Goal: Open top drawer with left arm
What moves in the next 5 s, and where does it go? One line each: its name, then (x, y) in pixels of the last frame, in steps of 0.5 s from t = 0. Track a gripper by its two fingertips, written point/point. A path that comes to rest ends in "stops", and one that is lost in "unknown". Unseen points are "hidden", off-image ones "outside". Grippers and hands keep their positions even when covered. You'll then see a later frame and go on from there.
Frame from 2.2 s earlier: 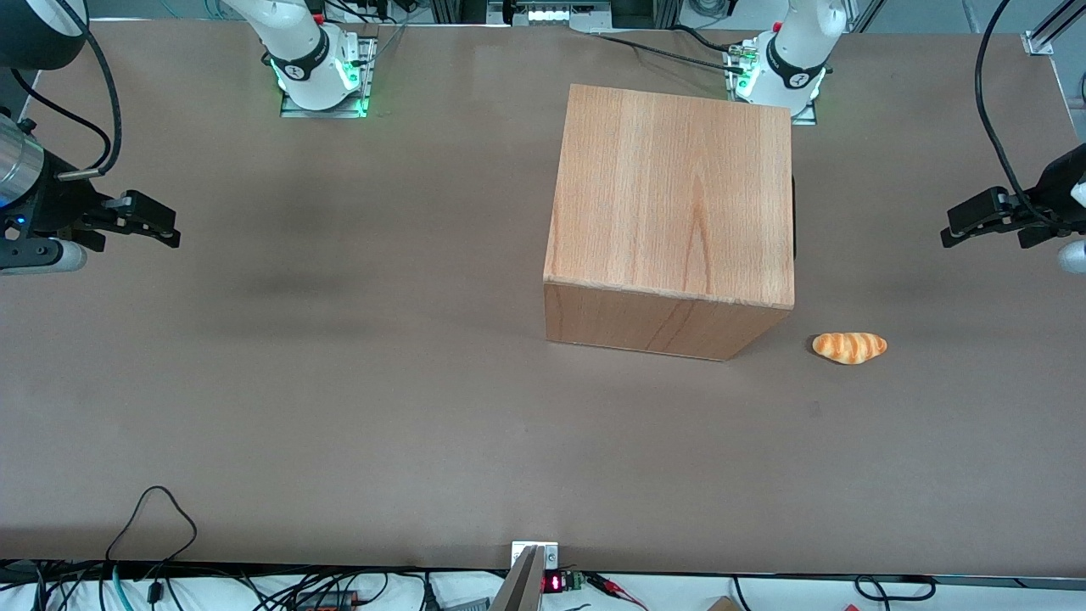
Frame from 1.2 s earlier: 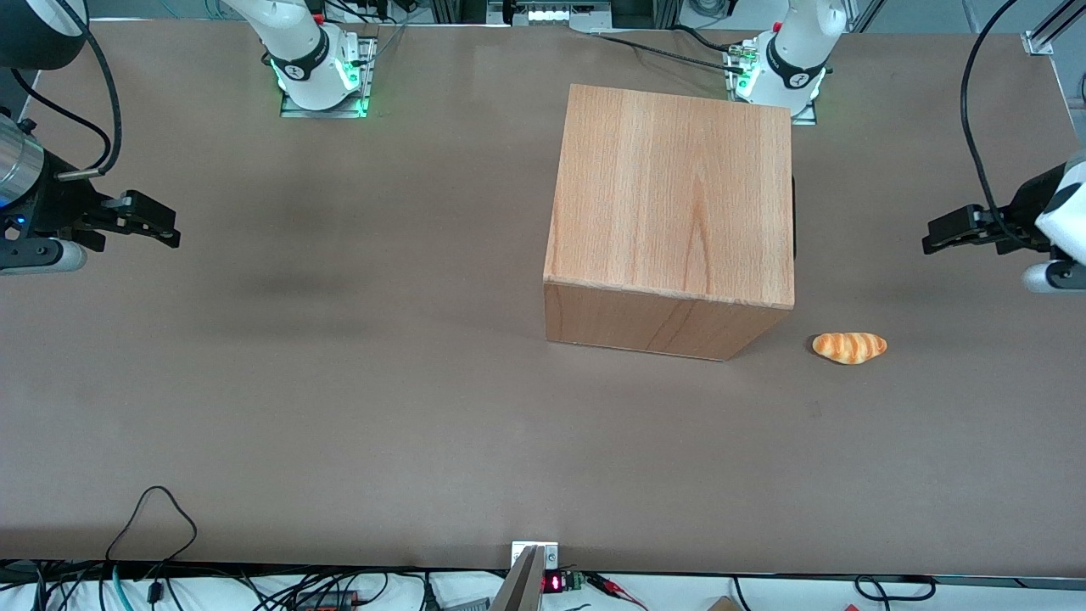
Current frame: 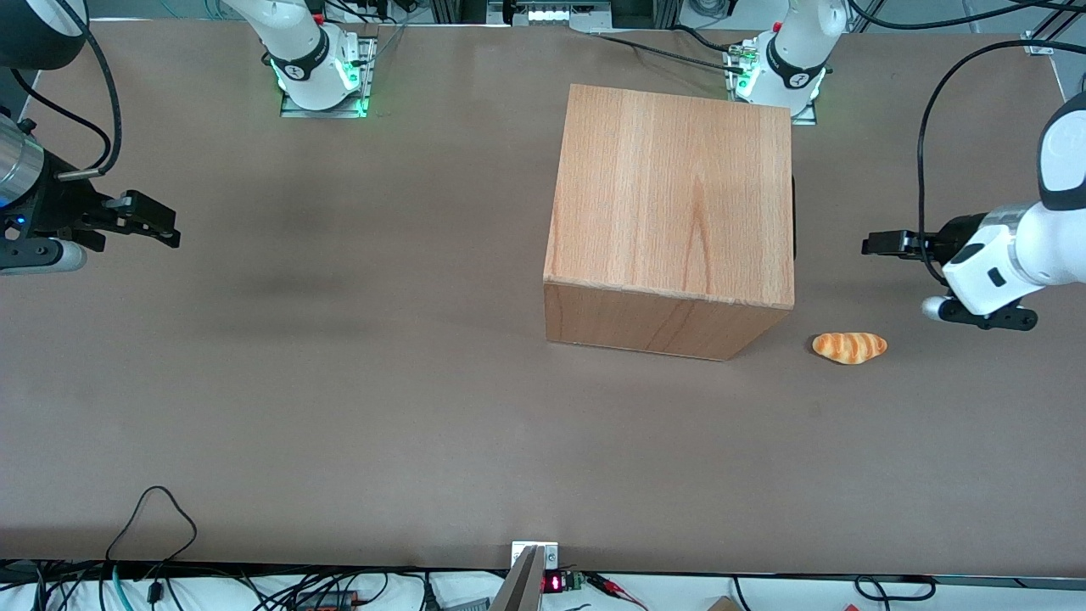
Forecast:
wooden top drawer: (682, 221) (682, 221) (682, 221) (682, 221) (682, 221) (682, 221) (688, 221) (707, 223) (733, 226) (757, 228) (780, 230)
gripper: (866, 247)/(921, 254) (855, 242)/(908, 252) (826, 233)/(873, 249) (801, 218)/(843, 233) (787, 217)/(827, 232) (780, 226)/(819, 240) (788, 235)/(830, 249) (813, 238)/(855, 251) (832, 240)/(876, 252) (857, 244)/(901, 252) (881, 248)/(924, 254)

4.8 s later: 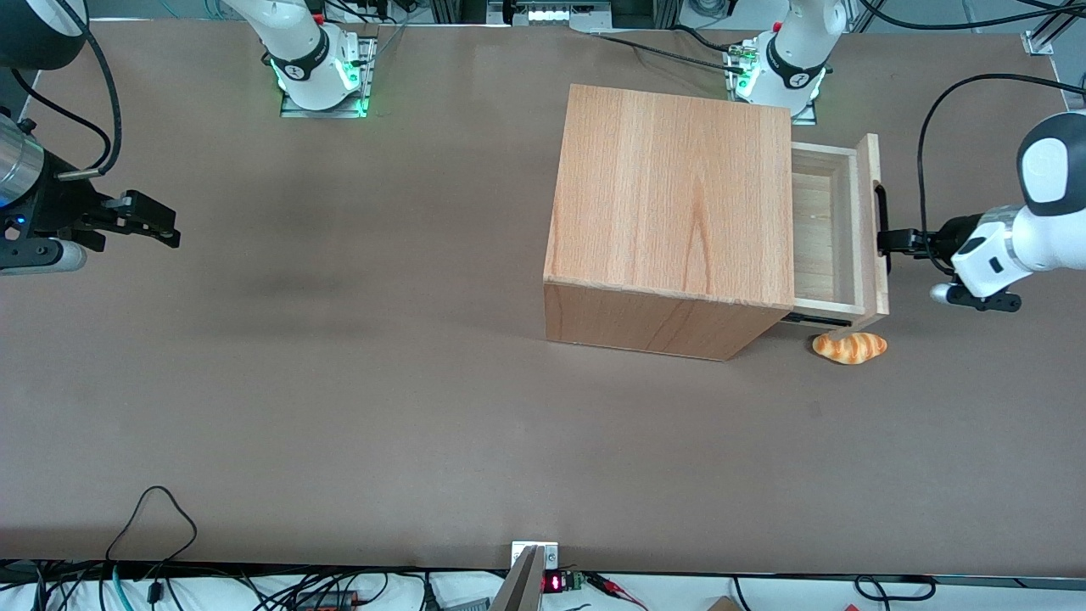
wooden top drawer: (774, 229) (794, 232) (805, 233) (812, 233) stops
gripper: (871, 246)/(915, 253) (895, 251)/(940, 256) (906, 251)/(951, 255) (916, 253)/(960, 257) (916, 254)/(960, 261) (917, 260)/(960, 267) (928, 265)/(971, 274) (964, 257)/(1012, 269) (960, 243)/(1016, 259) (925, 222)/(993, 237) (920, 213)/(990, 220)

